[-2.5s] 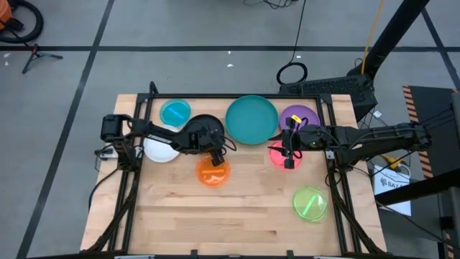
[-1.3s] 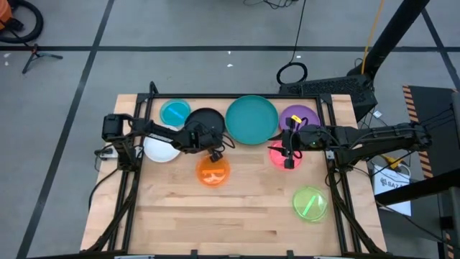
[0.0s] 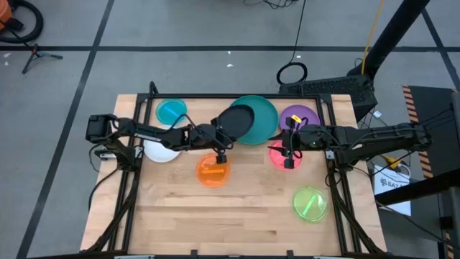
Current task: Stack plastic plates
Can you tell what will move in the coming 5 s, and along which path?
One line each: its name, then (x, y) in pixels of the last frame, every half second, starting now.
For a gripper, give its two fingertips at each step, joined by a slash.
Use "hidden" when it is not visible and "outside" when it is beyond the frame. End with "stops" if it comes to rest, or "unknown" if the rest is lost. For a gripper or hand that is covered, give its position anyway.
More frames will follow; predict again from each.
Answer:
black plate: (234, 123) (238, 117) (239, 115) (239, 115) (241, 118) (247, 121) stops
robot's left gripper: (237, 139)/(237, 140) (240, 133)/(240, 134) (242, 130)/(242, 130) (243, 130)/(243, 131) (244, 133)/(245, 134) (244, 131)/(245, 137) (233, 128)/(234, 134) (210, 130)/(212, 137) (197, 128)/(199, 135) stops
robot's right gripper: (268, 146)/(268, 140) (268, 146)/(268, 140) (269, 146)/(270, 139) (270, 146)/(270, 139) (270, 146)/(270, 139) (270, 146)/(270, 139) (269, 146)/(270, 139) (270, 132)/(273, 128) (267, 122)/(270, 119) (291, 125)/(295, 122) (297, 132)/(301, 129)

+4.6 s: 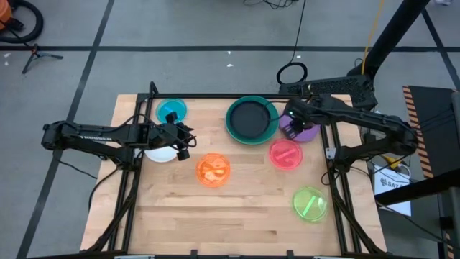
purple plate: (299, 124) (299, 124) (299, 124) (299, 124) (300, 122) (301, 121) (302, 112) (288, 94) (260, 103) (251, 111) (250, 116)
robot's right gripper: (294, 127)/(299, 124) (300, 133)/(304, 131) (306, 139)/(309, 135) (302, 142)/(303, 137) (301, 142)/(301, 137) (301, 139)/(301, 138) (302, 130)/(303, 129) (282, 115)/(283, 115) (261, 125)/(261, 125) (256, 133)/(256, 133) (257, 134)/(257, 134)

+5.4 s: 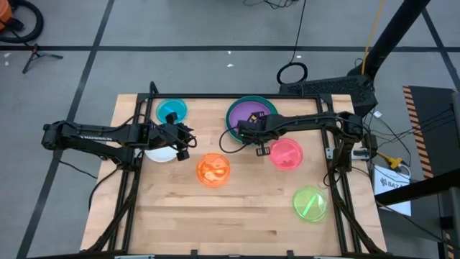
white plate: (163, 144) (163, 144) (163, 144) (163, 144) (163, 144) (163, 144) (164, 143) (166, 142) (167, 140) (174, 138) (190, 133)
robot's left gripper: (194, 130)/(195, 137) (193, 130)/(195, 137) (183, 135)/(186, 141) (179, 141)/(183, 146) (181, 151)/(184, 156) (180, 151)/(184, 156) (178, 149)/(182, 153) (179, 149)/(183, 154) (182, 151)/(183, 152) (183, 154)/(183, 154) (191, 153)/(191, 154)
robot's right gripper: (257, 135)/(257, 133) (263, 138)/(263, 132) (269, 142)/(271, 137) (261, 149)/(262, 144) (258, 144)/(258, 139) stops

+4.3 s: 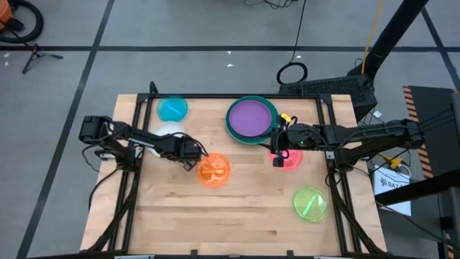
white plate: (168, 140) (184, 135) (199, 131) (214, 124) (228, 115) (241, 109) (247, 112) (248, 116) stops
robot's left gripper: (182, 152)/(183, 152) (186, 154)/(187, 154) (204, 150)/(204, 150) (221, 137)/(221, 138) (229, 129)/(230, 130) (242, 129)/(242, 129) (251, 130)/(251, 131) (247, 133)/(247, 134) stops
robot's right gripper: (258, 143)/(259, 138) (258, 143)/(259, 138) (259, 143)/(259, 138) (262, 145)/(263, 140) (266, 145)/(267, 140) (271, 147)/(272, 141) (277, 144)/(278, 139) stops

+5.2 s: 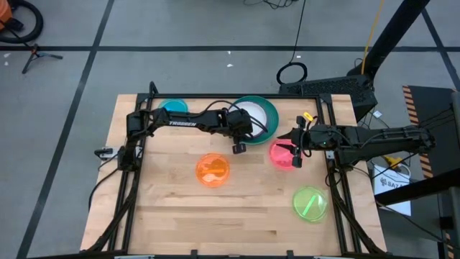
robot's left gripper: (246, 134)/(246, 137) (245, 132)/(246, 135) (247, 131)/(247, 134) (237, 140)/(237, 143) (221, 138)/(222, 141) (204, 138)/(204, 141) (192, 132)/(193, 136) (191, 134)/(191, 137) stops
robot's right gripper: (277, 144)/(278, 139) (277, 144)/(278, 139) (277, 144)/(277, 139) (277, 144)/(278, 139) (271, 143)/(273, 138) (258, 157)/(260, 153) (251, 165)/(253, 162) (271, 170)/(275, 167) (275, 171)/(278, 167) (276, 167)/(278, 163) (277, 164)/(277, 164)

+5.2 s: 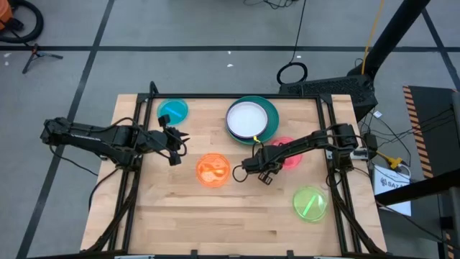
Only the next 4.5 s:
pink plate: (285, 153) (285, 148) (282, 142) (268, 131) (253, 120) (244, 115) (245, 118) stops
robot's right gripper: (277, 165)/(277, 165) (288, 166)/(288, 166) (279, 156)/(279, 156) (264, 147)/(264, 147) (242, 131)/(242, 131) (243, 126)/(243, 125) (243, 129)/(244, 126) (243, 139)/(244, 135) (232, 151)/(232, 146) (242, 147)/(243, 142)

